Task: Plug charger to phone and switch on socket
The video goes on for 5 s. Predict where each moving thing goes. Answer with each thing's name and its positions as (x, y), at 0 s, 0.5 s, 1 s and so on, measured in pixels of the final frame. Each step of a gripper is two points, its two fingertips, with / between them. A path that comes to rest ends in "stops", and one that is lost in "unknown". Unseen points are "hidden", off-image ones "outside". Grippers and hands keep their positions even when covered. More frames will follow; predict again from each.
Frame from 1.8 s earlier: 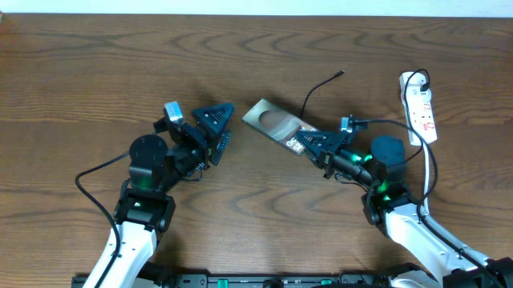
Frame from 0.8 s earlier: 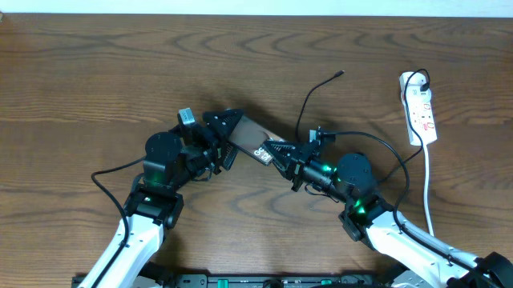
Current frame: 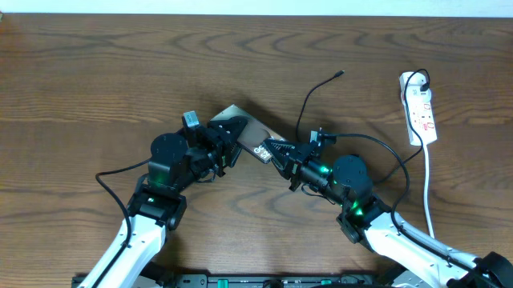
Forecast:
Galaxy smartphone: (248, 134) (244, 134) (243, 142) (241, 150) (241, 164) (241, 168) stops
black charger cable: (362, 130) (362, 130) (362, 130) (362, 130) (362, 130) (362, 130) (362, 130) (367, 136) (372, 145) (376, 153) (376, 158)
robot's left gripper: (246, 133)/(245, 120) (252, 133)/(252, 126) (252, 131)/(252, 129) (250, 142)/(250, 141) (242, 167)/(243, 165) stops
robot's right gripper: (265, 145)/(265, 145) (262, 144)/(262, 144) (262, 144)/(262, 144) (263, 143)/(262, 153) (284, 130)/(291, 140) (322, 110)/(347, 125) (334, 64)/(359, 77) (319, 84)/(335, 92) (323, 86)/(325, 87) (308, 148)/(315, 148) (293, 145)/(309, 145)

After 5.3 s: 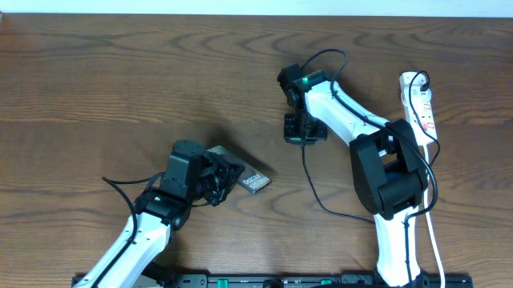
Galaxy smartphone: (238, 170) (223, 123) (235, 113) (240, 110) stops
black charger cable: (374, 158) (370, 164) (363, 168) (358, 168) stops
robot's left gripper: (242, 169)/(242, 168) (230, 123)/(230, 122) (241, 110)/(241, 110) (246, 109)/(246, 108) (246, 109)/(246, 108) (245, 106)/(245, 105) (245, 105)/(244, 105) (245, 105)/(244, 105) (245, 107)/(245, 106) stops
robot's right gripper: (303, 145)/(303, 145) (295, 161)/(295, 161) (292, 177)/(292, 177) (277, 179)/(277, 179) (276, 173)/(276, 173) (275, 174)/(275, 174) (275, 174)/(275, 174) (273, 174)/(273, 174) (273, 177)/(273, 177) stops

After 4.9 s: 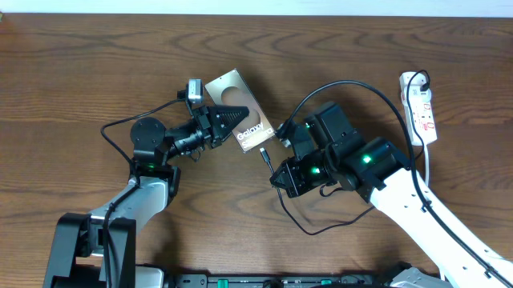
Galaxy smartphone: (240, 110) (240, 111) (239, 111) (235, 105) (228, 91) (226, 81) (236, 90) (268, 130) (283, 138) stops
black charger cable: (357, 169) (356, 168) (356, 167) (355, 163) (352, 155) (349, 152) (350, 156) (357, 175) (362, 179) stops
robot's left gripper: (246, 109)/(246, 108) (247, 111)/(247, 110) (247, 111)/(247, 110) (243, 106)/(243, 105) (236, 91)/(236, 90) (239, 86)/(239, 86) (258, 107)/(258, 107) (283, 151)/(283, 151) (296, 149)/(297, 148) (287, 158)/(290, 157) (283, 153)/(297, 149)
robot's right gripper: (273, 181)/(273, 181) (272, 180)/(272, 180) (269, 175)/(269, 175) (262, 155)/(262, 155) (254, 137)/(254, 137) (245, 135)/(247, 133) (255, 134)/(274, 120) (329, 127)/(368, 109) (329, 136)/(373, 118) (327, 136)/(371, 119) (321, 133)/(363, 118)

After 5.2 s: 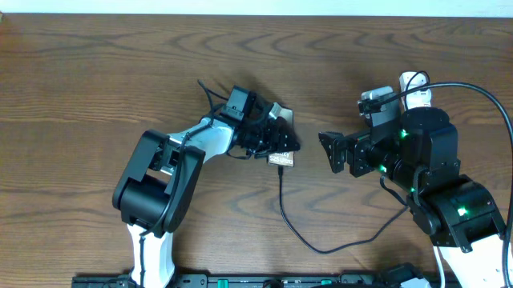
robot's left gripper: (282, 153)/(298, 148) (275, 147)/(296, 143) (270, 147)/(292, 143) (267, 145)/(289, 140) (262, 144)/(285, 138) (201, 136)/(233, 132) (149, 172)/(199, 170) (148, 172)/(199, 170) (82, 189)/(130, 164) (43, 237)/(85, 207) (40, 240)/(82, 209)
robot's right gripper: (321, 135)/(363, 120) (322, 142)/(364, 127) (322, 142)/(364, 127) (322, 142)/(364, 128) (323, 146)/(364, 132) (378, 129)/(378, 129) (466, 110)/(466, 110) (436, 113)/(436, 113) (437, 105)/(437, 105) (433, 102)/(433, 102) (430, 102)/(430, 102)

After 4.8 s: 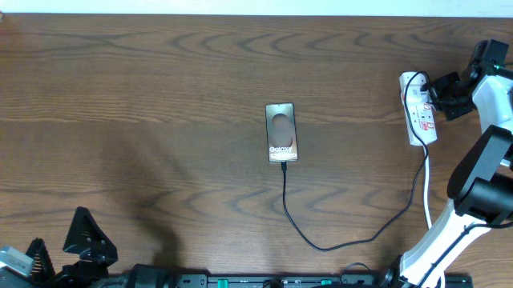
robot's left gripper: (40, 240)/(82, 209) (40, 240)/(82, 209) (35, 259)/(75, 228) outside/(85, 283) outside/(69, 272) (71, 213)/(104, 190) (106, 174)/(135, 156) (119, 173)/(147, 156) (122, 174)/(150, 157) (123, 169)/(157, 156) (128, 172)/(164, 160)
robot's right gripper: (432, 100)/(432, 100) (427, 104)/(427, 104) (470, 89)/(470, 89) outside outside outside outside outside stops

